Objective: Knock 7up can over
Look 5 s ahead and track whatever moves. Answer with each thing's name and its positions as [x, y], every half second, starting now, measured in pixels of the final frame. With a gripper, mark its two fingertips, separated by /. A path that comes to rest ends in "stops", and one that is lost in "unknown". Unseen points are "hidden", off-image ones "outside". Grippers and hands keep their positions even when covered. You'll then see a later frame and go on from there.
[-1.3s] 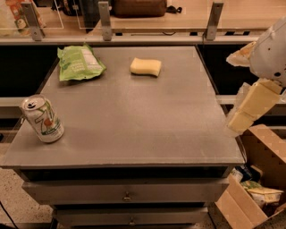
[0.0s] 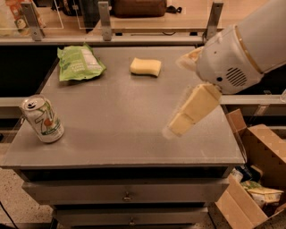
robot gripper: [167, 135]/[177, 63] [142, 136]/[156, 61] [135, 134]/[150, 61] [124, 131]/[142, 61] [111, 128]/[133, 62] [104, 129]/[124, 67] [97, 133]/[113, 72] [89, 137]/[102, 78] [82, 141]/[92, 84] [68, 145]/[81, 87] [53, 149]/[70, 90]

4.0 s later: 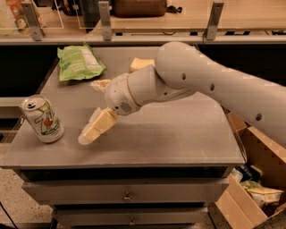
7up can: [42, 119] [42, 119] [42, 119] [42, 119] [42, 119] [41, 120] [38, 123] [39, 122] [43, 121] [57, 110] [67, 95]
robot gripper: [82, 141]/[92, 84] [68, 145]/[81, 87] [53, 149]/[70, 90] [39, 152]/[58, 93] [29, 153]/[49, 93] [22, 149]/[41, 96] [17, 138]/[32, 105] [20, 135]/[35, 106] [26, 132]/[39, 106] [42, 122]/[53, 96] [55, 110]/[64, 84]

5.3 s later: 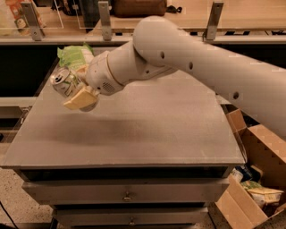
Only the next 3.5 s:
7up can: [74, 89] [86, 86] [94, 88] [101, 93] [105, 99] [106, 105] [108, 111] [106, 122]
robot gripper: [64, 105]/[71, 79] [80, 104]/[84, 76] [92, 107]/[90, 78] [100, 112]/[94, 83] [106, 117]/[96, 89] [109, 123]/[97, 94] [113, 129]/[99, 99] [125, 139]/[93, 96]

